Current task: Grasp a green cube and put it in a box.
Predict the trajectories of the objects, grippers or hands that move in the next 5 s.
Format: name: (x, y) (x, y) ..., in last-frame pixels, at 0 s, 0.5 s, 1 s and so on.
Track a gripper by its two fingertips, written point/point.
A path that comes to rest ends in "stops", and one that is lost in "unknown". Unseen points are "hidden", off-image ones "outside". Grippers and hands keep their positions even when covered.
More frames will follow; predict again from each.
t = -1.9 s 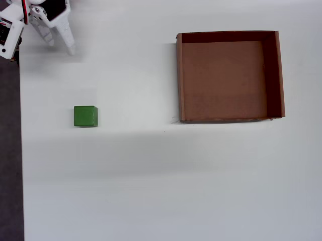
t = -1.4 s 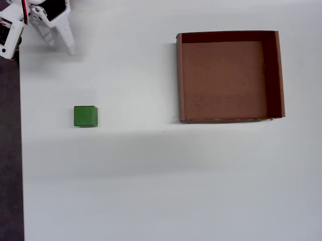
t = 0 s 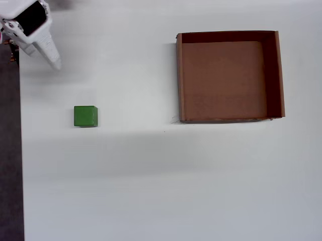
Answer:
gripper: (29, 61)/(37, 68) (25, 77)/(33, 85) (31, 87)/(42, 93) (40, 110)/(51, 115) (42, 116)/(53, 121) (50, 126)/(62, 131) (62, 125)/(73, 129) (64, 124)/(75, 127) (64, 126)/(75, 130) (66, 125)/(76, 129) (68, 125)/(73, 127)

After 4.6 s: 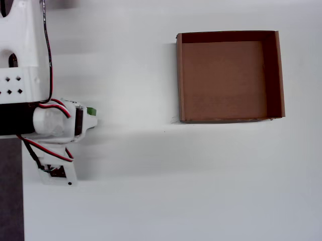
green cube: (85, 117) (85, 116) (89, 105) (101, 85) (128, 53) (166, 50) (198, 47) hidden hidden hidden hidden
gripper: (66, 125)/(75, 128) (68, 125)/(73, 127) (70, 113)/(76, 115) (79, 92)/(86, 94) (104, 54)/(111, 54) (148, 44)/(155, 43) (181, 52)/(186, 50) (184, 63)/(189, 61) (188, 70)/(193, 69) (192, 69)/(197, 67) (192, 72)/(197, 70)

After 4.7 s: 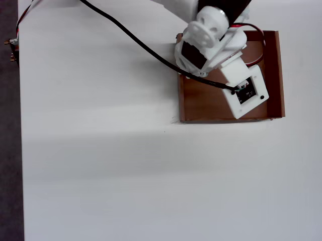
gripper: (192, 68)/(197, 66) (197, 77)/(203, 76) (190, 78)/(195, 76) (191, 75)/(200, 73) (182, 64)/(194, 61) (139, 46)/(153, 45) (89, 43)/(103, 45) (59, 35)/(70, 41) (56, 39)/(65, 45) (51, 42)/(60, 49) (48, 40)/(57, 47)

